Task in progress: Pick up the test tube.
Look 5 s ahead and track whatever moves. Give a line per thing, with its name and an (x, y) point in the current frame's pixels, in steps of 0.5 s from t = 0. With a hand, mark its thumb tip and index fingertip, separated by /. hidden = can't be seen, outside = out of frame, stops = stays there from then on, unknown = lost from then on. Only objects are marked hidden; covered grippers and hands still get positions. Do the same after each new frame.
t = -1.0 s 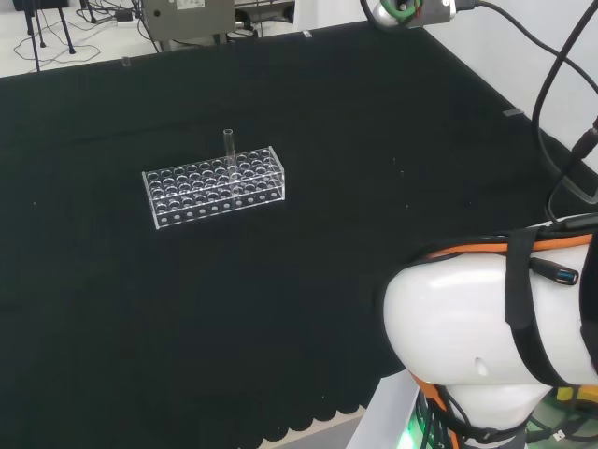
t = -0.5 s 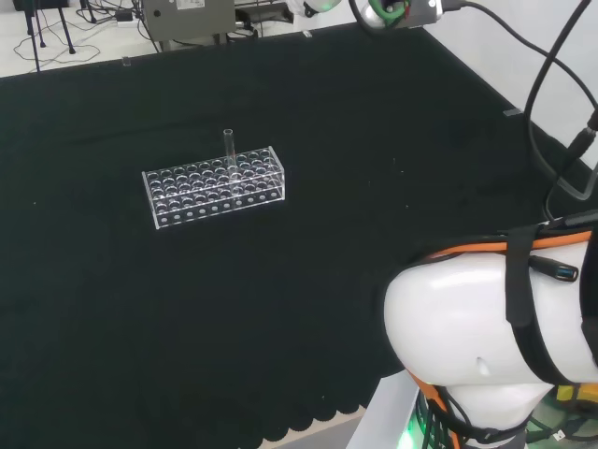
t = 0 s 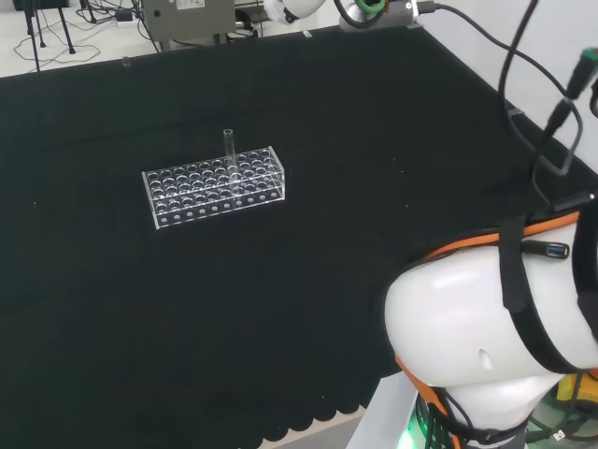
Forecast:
white robot hand: (271, 11)/(265, 0) (255, 24)/(248, 0) (247, 49)/(239, 20) (241, 77)/(233, 44) (232, 100)/(222, 72) (227, 118)/(217, 95) (230, 135)/(220, 117) (228, 143)/(220, 125) (228, 151)/(220, 134) stops

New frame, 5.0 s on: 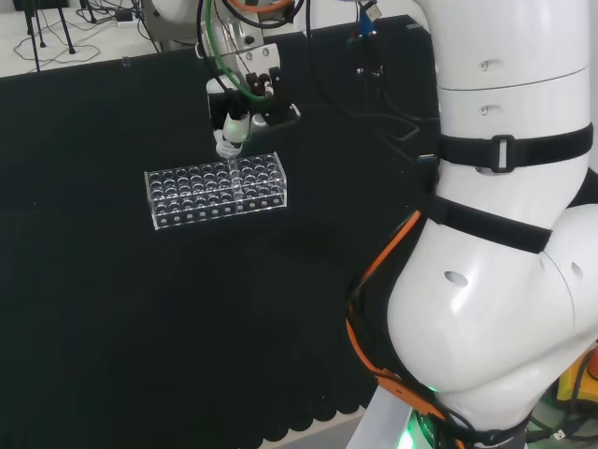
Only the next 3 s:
clear test tube: (234, 168) (233, 165) (232, 157) (231, 149) (229, 141) (235, 129) (237, 123)
white robot hand: (226, 152)/(221, 136) (233, 148)/(227, 133) (232, 139)/(226, 124) (232, 130)/(226, 115) (232, 121)/(225, 106) (238, 109)/(232, 94) (242, 101)/(235, 86)

